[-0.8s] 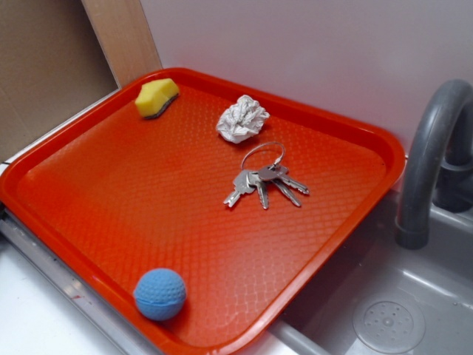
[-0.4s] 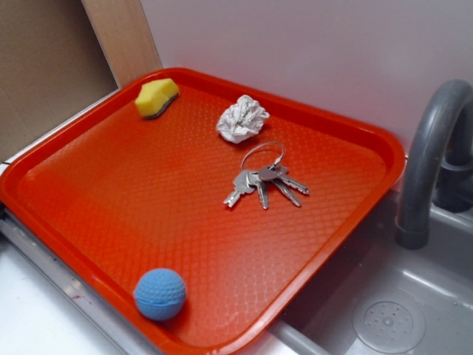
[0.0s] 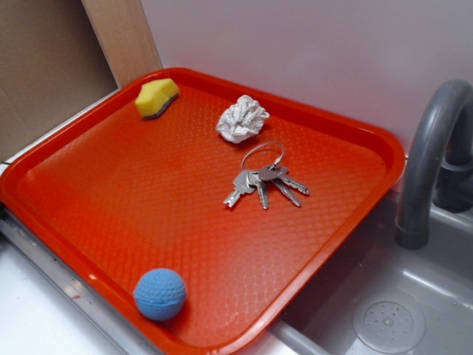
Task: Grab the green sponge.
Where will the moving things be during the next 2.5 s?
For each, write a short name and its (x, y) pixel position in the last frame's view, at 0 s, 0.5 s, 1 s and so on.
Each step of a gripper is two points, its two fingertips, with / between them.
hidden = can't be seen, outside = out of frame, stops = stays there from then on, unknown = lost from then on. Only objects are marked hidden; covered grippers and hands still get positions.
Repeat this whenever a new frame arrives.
yellow sponge with dark green scouring pad: (157, 98) (157, 98) (157, 98) (156, 98) (131, 84) (101, 66)
robot's right gripper: outside (16, 50)/(65, 42) (83, 73)/(128, 68) (132, 97)/(174, 93) (145, 109)/(173, 107) (113, 84)/(137, 85)

